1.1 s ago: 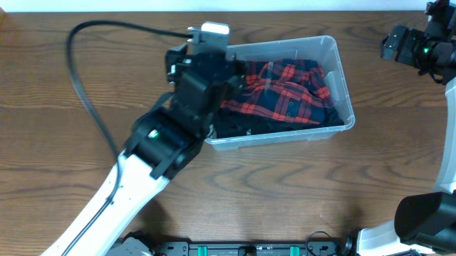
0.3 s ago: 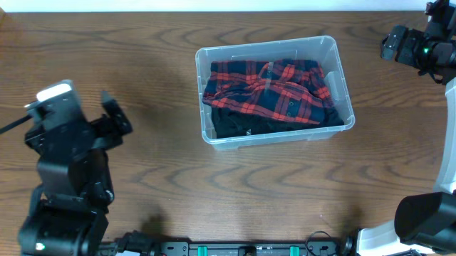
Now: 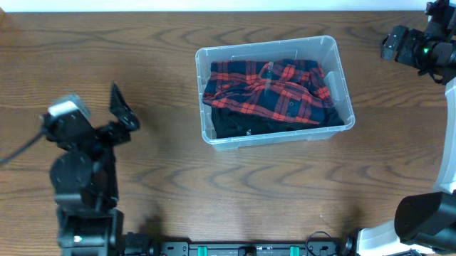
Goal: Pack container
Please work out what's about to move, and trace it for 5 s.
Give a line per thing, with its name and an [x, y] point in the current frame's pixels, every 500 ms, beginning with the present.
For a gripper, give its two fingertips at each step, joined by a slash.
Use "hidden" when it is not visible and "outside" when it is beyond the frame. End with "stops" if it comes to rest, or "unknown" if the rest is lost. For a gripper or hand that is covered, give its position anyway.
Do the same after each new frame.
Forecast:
robot's left gripper: [72, 100]/[118, 88] [112, 134]/[151, 130] [123, 146]/[159, 143] stops
robot's right gripper: [383, 42]/[421, 54] [383, 42]/[421, 54] [383, 42]/[421, 54] [383, 42]/[421, 54] [383, 42]/[421, 54] [383, 42]/[421, 54] [366, 46]/[410, 50] [353, 97]/[399, 94] [337, 135]/[376, 132] [332, 141]/[370, 138] [330, 144]/[369, 140]

